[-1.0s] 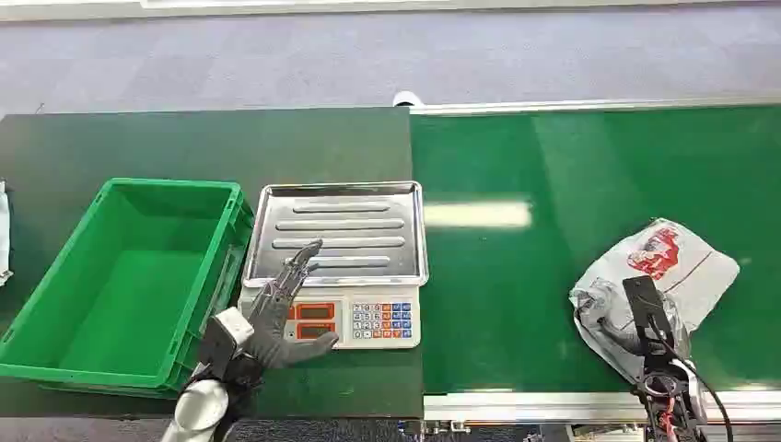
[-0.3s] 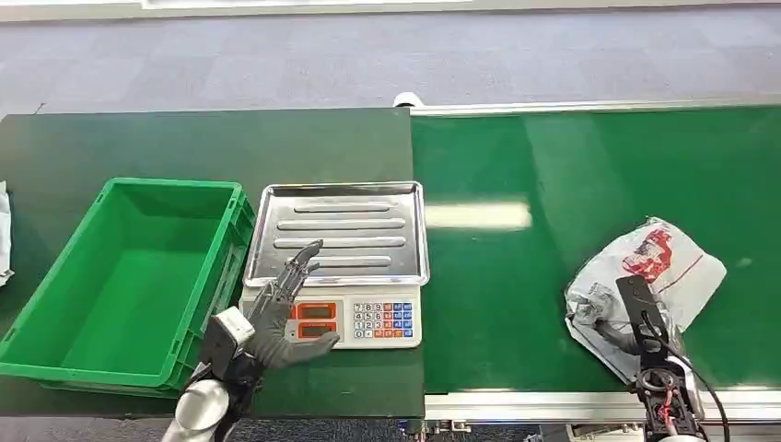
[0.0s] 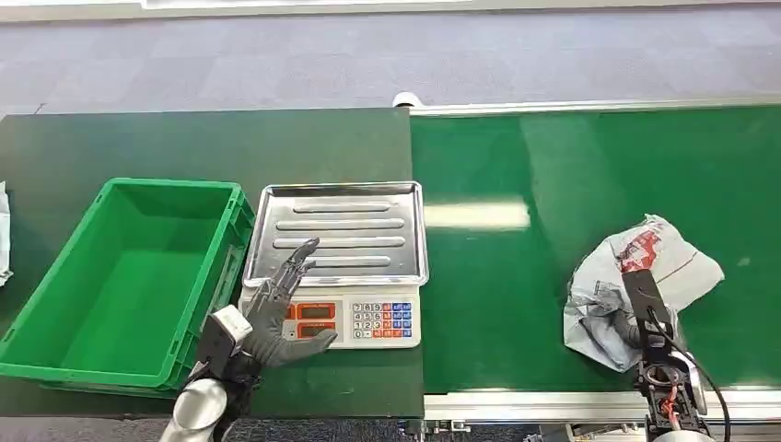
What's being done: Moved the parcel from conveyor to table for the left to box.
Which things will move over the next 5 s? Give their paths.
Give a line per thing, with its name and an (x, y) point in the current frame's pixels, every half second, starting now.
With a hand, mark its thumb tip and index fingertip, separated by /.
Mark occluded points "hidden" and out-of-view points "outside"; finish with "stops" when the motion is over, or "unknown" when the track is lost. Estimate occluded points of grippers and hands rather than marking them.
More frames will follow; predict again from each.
grey parcel bag with red print: (638, 291) (624, 275) (655, 236) (562, 247) (468, 258) (433, 264) (435, 253) (433, 220) (393, 223) (386, 241) (388, 249)
left robot hand: (336, 332)/(318, 239) (332, 331)/(314, 238) (330, 332)/(310, 238) (328, 330)/(309, 236) (327, 329)/(308, 234) (326, 330)/(307, 236) (326, 331)/(306, 237) (342, 327)/(328, 232) (364, 324)/(356, 226) (366, 319)/(358, 223) (342, 292)/(316, 201)
right robot hand: (614, 314)/(626, 288) (611, 293)/(628, 274) (636, 264)/(654, 253) (556, 272)/(570, 253) (477, 280)/(485, 253) (450, 292)/(452, 259) (453, 287)/(456, 251) (451, 248)/(453, 215) (411, 238)/(411, 210) (400, 263)/(398, 186) (447, 272)/(480, 180)

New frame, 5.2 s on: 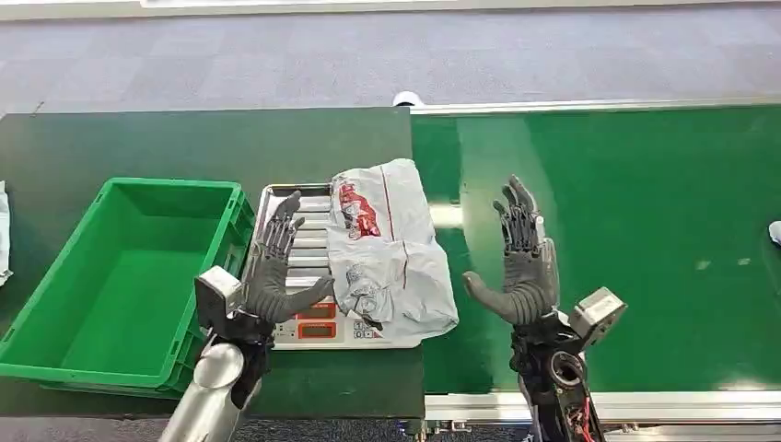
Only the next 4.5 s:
grey parcel bag with red print: (389, 253) (390, 254) (391, 255) (388, 259) (364, 245) (253, 201) (188, 204) (189, 223) (194, 252) (198, 259)
white plastic parcel bag: (776, 233) (774, 239) (771, 244) (767, 251) (764, 259) (761, 265) (757, 269) (754, 273) (750, 275) (746, 277)
left robot hand: (332, 281)/(299, 192) (357, 290)/(340, 205) (373, 292)/(372, 233) (366, 276)/(374, 260) (320, 239)/(331, 235) (213, 209)/(220, 203) (160, 204)/(168, 200) (156, 208)/(163, 203) (143, 213)/(36, 187) (166, 218)/(39, 158)
right robot hand: (466, 276)/(512, 177) (486, 274)/(535, 189) (500, 272)/(550, 197) (506, 272)/(556, 201) (512, 270)/(563, 201) (517, 270)/(569, 204) (522, 276)/(575, 213) stops

